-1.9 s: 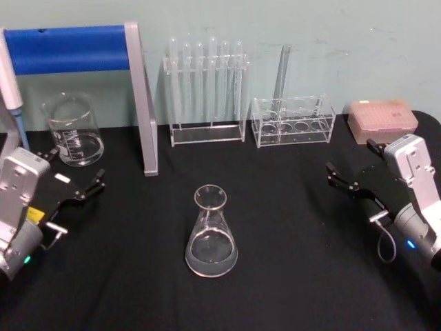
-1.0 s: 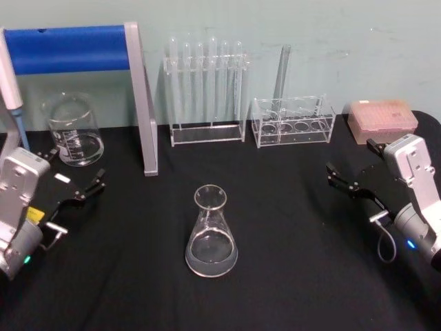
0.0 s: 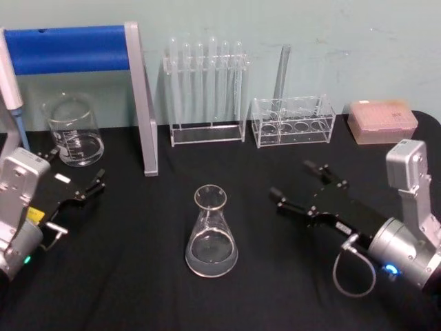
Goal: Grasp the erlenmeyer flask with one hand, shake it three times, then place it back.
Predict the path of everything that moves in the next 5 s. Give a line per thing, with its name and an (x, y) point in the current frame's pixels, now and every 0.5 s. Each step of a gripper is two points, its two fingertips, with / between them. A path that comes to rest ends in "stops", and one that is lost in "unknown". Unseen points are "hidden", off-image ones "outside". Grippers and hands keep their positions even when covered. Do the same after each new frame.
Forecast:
glass erlenmeyer flask: (212, 234) (212, 234) (212, 234) (212, 234) (212, 234) (212, 234) (212, 234) (212, 234) (225, 198) (240, 163) (249, 149)
robot's right gripper: (274, 190)/(307, 164) (241, 223)/(269, 194) (223, 234)/(249, 200) (208, 226)/(233, 190) (194, 222)/(218, 187) (192, 222)/(217, 186) (193, 219)/(215, 188) (199, 211)/(210, 195) (209, 179)/(222, 164) (230, 131)/(245, 117) (239, 121)/(256, 108)

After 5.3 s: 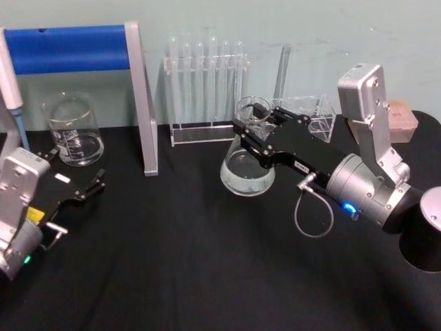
glass erlenmeyer flask: (249, 150) (235, 161) (221, 172) (207, 183) (202, 183) (198, 183) (253, 146) (289, 130) (238, 158) (183, 188) (185, 189)
robot's right gripper: (239, 122)/(256, 109) (239, 123)/(256, 110) (238, 124)/(254, 111) (196, 154)/(211, 139) (140, 206)/(153, 185) (170, 169)/(185, 152) (245, 114)/(262, 103) (291, 97)/(309, 89) (234, 120)/(251, 109) (160, 169)/(175, 152) (147, 188)/(161, 169)

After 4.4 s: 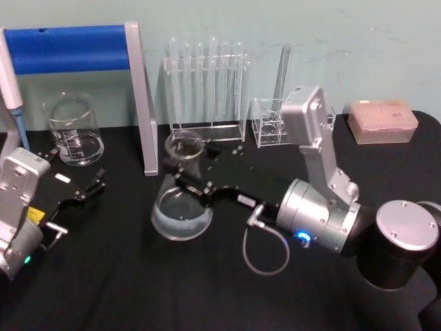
glass erlenmeyer flask: (183, 188) (185, 189) (205, 177) (253, 146) (279, 130) (218, 174) (176, 204) (214, 177) (252, 150) (282, 130) (269, 137)
robot's right gripper: (170, 160)/(186, 143) (144, 192)/(158, 172) (201, 137)/(216, 122) (272, 95)/(290, 86) (276, 95)/(294, 86) (193, 144)/(209, 129) (148, 189)/(162, 169) (156, 181)/(170, 162) (226, 124)/(242, 111) (281, 98)/(298, 89) (264, 105)/(281, 95)

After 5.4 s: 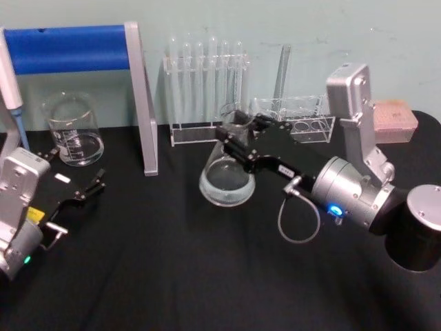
glass erlenmeyer flask: (229, 159) (219, 165) (217, 182) (214, 198) (213, 209) (212, 218) (213, 222) stops
robot's right gripper: (223, 127)/(239, 115) (209, 138)/(225, 124) (205, 162)/(219, 148) (203, 172)/(217, 158) (201, 185)/(215, 170) (201, 195)/(214, 181) (200, 199)/(214, 185) (201, 201)/(214, 187) (200, 202)/(215, 186) (193, 209)/(222, 179) (196, 213)/(225, 181)

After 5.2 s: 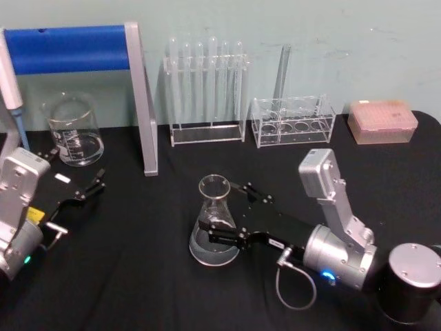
robot's right gripper: (202, 219)/(230, 186) (235, 236)/(262, 201) (272, 187)/(306, 158) (288, 148)/(326, 126) (286, 153)/(323, 130) stops

